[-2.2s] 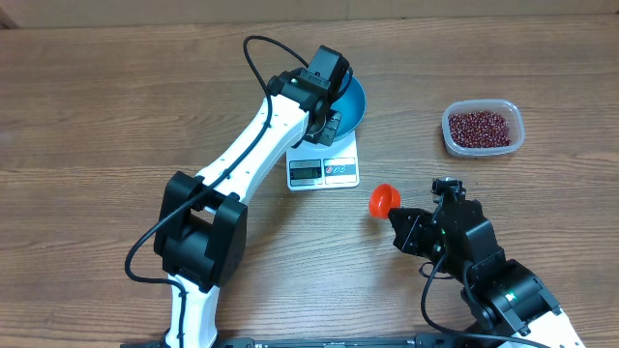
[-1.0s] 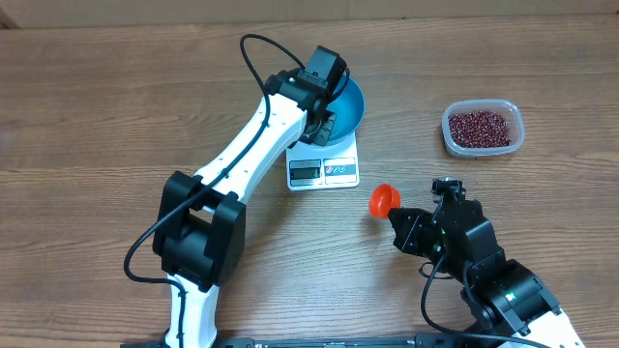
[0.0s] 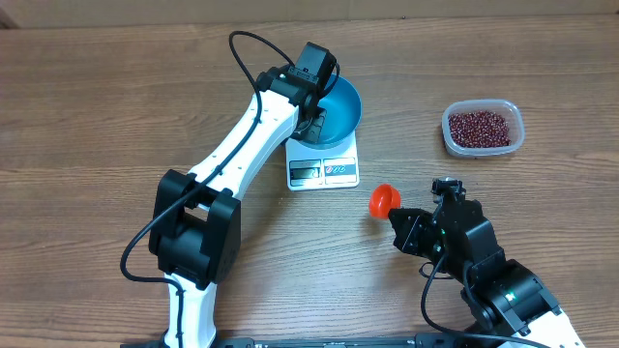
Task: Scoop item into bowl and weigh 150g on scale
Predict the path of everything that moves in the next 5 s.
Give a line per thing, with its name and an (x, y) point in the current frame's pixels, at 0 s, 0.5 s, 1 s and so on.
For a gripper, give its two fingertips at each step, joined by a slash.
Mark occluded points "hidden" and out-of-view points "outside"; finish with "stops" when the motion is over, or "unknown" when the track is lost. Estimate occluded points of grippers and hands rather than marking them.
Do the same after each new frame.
robot's left gripper: (296, 127)/(296, 128) (296, 115)/(302, 117) (307, 91)/(307, 91) (243, 111)/(243, 111) (239, 161)/(250, 165) (216, 180)/(270, 199) (235, 167)/(281, 198) (235, 166)/(282, 197) (236, 163)/(282, 195) (236, 163)/(282, 195) (250, 164)/(288, 205)

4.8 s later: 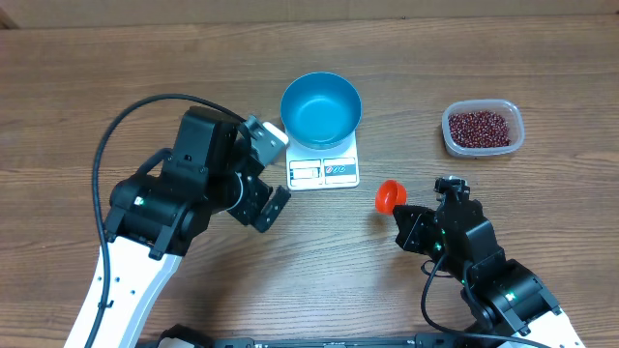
red measuring scoop: (392, 197) (392, 197) (392, 197) (392, 197) (392, 197) (392, 197) (392, 197) (392, 197) (392, 198) (392, 201) (406, 200)

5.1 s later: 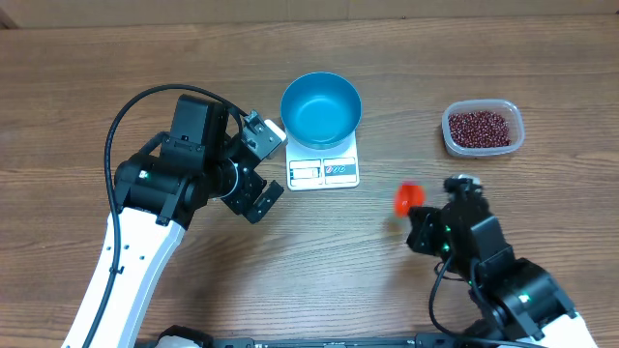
red measuring scoop: (410, 199) (463, 171) (508, 149) (510, 139) (503, 132) (516, 102) (503, 102) (500, 125) (497, 133) (488, 134) (483, 133)
robot's right gripper: (415, 210)/(415, 210) (462, 186)/(462, 186) (513, 163)/(513, 163) (505, 148)/(505, 148) (497, 147)/(497, 147) (510, 117)/(510, 117) (500, 116)/(500, 116) (504, 128)/(504, 128) (489, 132)/(489, 132) (478, 133)/(478, 133) (482, 134)/(482, 134)

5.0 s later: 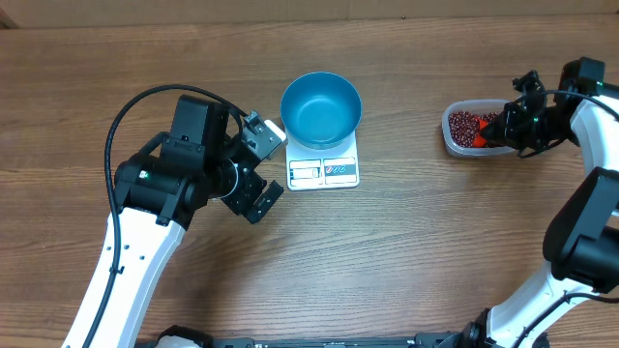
red measuring scoop: (483, 133) (484, 133) (497, 132) (497, 130) (494, 126) (489, 115) (465, 106) (403, 108) (350, 109) (336, 107) (338, 102)
robot's right gripper: (482, 134)/(482, 134) (491, 134)/(491, 134) (514, 135)/(514, 135) (513, 132)/(513, 132) (511, 130)/(511, 130) (508, 121)/(508, 121) (488, 111)/(488, 112) (422, 110)/(422, 110) (370, 111)/(370, 111) (353, 108)/(353, 108) (355, 108)/(355, 108)

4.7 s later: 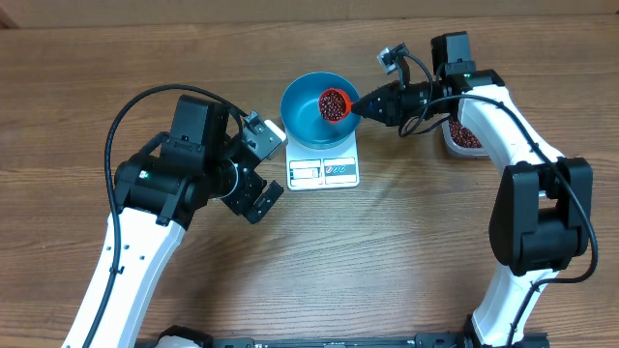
red measuring scoop: (336, 105) (340, 100) (335, 99) (327, 100) (331, 98) (335, 96) (341, 95) (335, 103) (318, 117) (307, 124) (302, 125)
robot's right gripper: (354, 108)/(354, 108) (359, 105)/(359, 105) (356, 98)/(356, 97) (345, 104)/(345, 104) (351, 102)/(351, 102) (352, 99)/(352, 99) (357, 100)/(357, 100) (354, 103)/(354, 103) (326, 123)/(326, 123) (322, 127)/(322, 127) (318, 128)/(318, 128)

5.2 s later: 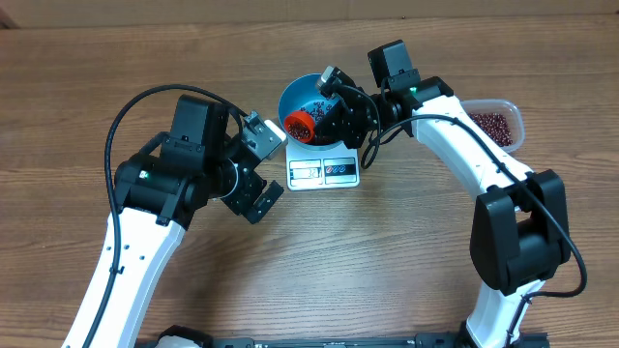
red measuring scoop: (301, 126) (318, 100) (329, 85) (329, 87) (328, 85) (326, 83) (327, 85) (351, 65) (429, 74) (513, 120) (530, 134)
robot's right gripper: (317, 128)/(317, 128) (332, 104)/(332, 104) (342, 95)/(342, 95) (338, 97)/(338, 97) (339, 93)/(339, 93) (335, 94)/(335, 94) (336, 95)/(336, 95) (362, 76)/(362, 76) (449, 84)/(449, 84) (548, 139)/(549, 139) (551, 144)/(551, 144)

